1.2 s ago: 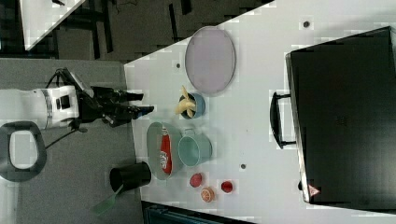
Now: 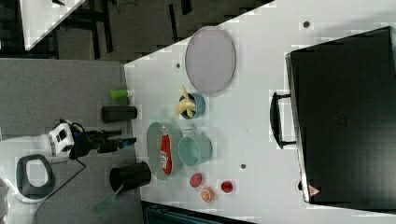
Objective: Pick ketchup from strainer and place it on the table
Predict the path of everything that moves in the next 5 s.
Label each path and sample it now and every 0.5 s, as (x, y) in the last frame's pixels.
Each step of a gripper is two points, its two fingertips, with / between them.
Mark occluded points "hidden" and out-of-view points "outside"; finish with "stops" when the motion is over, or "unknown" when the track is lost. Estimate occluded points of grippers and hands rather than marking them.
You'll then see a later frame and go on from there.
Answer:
red ketchup bottle: (166, 152) (166, 152) (166, 152) (166, 152) (165, 151) (164, 151) (144, 145) (117, 138) (137, 115) (168, 96) (193, 108)
robot gripper: (122, 132)/(136, 140) (107, 151)/(121, 152) (127, 157)/(139, 156) (151, 158)/(161, 156) (160, 158)/(169, 156) (162, 158)/(170, 157) (142, 154)/(150, 153) (115, 147)/(123, 147) (134, 124)/(142, 126) (164, 104)/(172, 108) (188, 114)/(196, 118)

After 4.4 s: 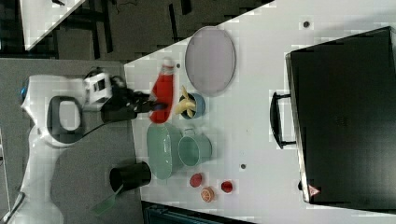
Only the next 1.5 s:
red ketchup bottle: (163, 94) (188, 106) (213, 117) (235, 127)
robot gripper: (159, 102)/(167, 106) (183, 112)/(191, 116) (208, 123)/(215, 126) (229, 132)/(236, 134)

